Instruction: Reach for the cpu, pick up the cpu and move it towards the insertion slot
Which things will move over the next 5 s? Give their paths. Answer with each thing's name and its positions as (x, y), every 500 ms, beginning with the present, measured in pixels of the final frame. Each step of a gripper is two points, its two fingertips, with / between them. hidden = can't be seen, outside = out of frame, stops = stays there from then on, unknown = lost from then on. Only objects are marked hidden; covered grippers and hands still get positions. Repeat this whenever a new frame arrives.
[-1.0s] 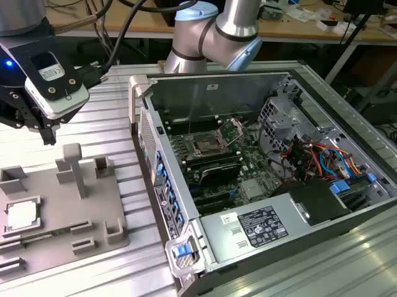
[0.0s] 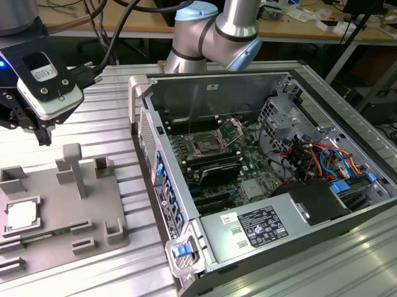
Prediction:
gripper: (47, 150)/(47, 150) (45, 150)/(45, 150) (43, 150)/(43, 150) (42, 151)/(41, 151) (40, 151)/(40, 151) (39, 151)/(38, 151) (36, 152)/(36, 152) (33, 153)/(32, 153) (31, 153)/(31, 153) (30, 153)/(30, 153) (28, 153)/(28, 154)

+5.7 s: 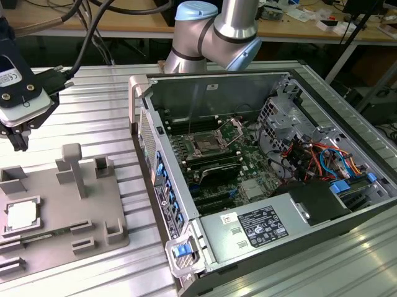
gripper: (25, 155)/(25, 155) (19, 157)/(19, 157) (13, 159)/(12, 159) (2, 161)/(1, 162) outside outside outside outside outside outside outside

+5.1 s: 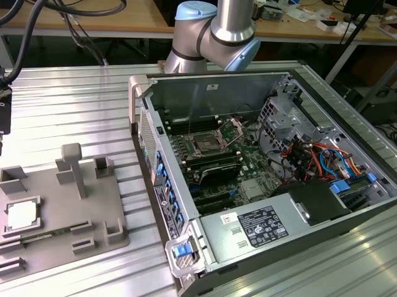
gripper: outside (1, 162)/outside (1, 163)/outside (4, 166)/outside (6, 169)/outside (8, 172)/outside (10, 176)/outside (12, 180)/outside stops

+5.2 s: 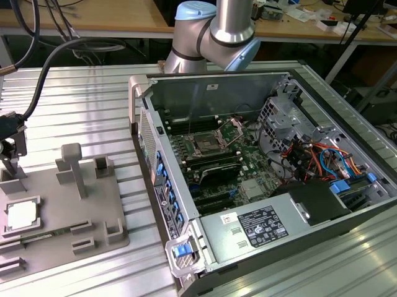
gripper: (16, 178)/outside (18, 180)/outside (21, 185)/outside (21, 186)/outside (21, 186)/outside (22, 186)/outside (26, 190)/outside (33, 195)/outside (37, 199)/outside (40, 203)/(3, 212) (41, 207)/(5, 216)

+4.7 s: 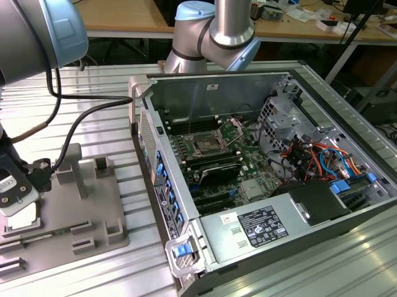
gripper: (40, 205)/(4, 214) (41, 208)/(5, 216) (41, 208)/(5, 216) (41, 208)/(5, 216) (42, 208)/(6, 217) (43, 210)/(7, 218) (42, 210)/(7, 219) (45, 210)/(5, 220) (45, 211)/(6, 221) (46, 213)/(8, 222) (46, 214)/(8, 223)

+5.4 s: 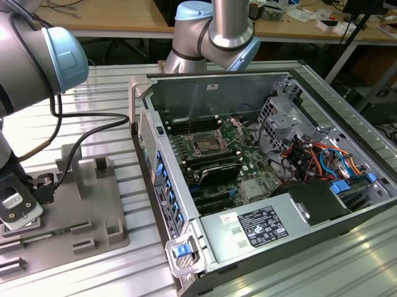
silver square CPU: (22, 215) (22, 215) (21, 214) (20, 213) (20, 212) (19, 211) (18, 210) (17, 208) (16, 207) stops
gripper: (44, 215)/(11, 222) (42, 216)/(13, 222) (41, 216)/(14, 222) (41, 216)/(14, 222) (40, 214)/(13, 220) (39, 212)/(11, 218) (38, 212)/(10, 218) (38, 211)/(9, 217) (36, 209)/(7, 215) stops

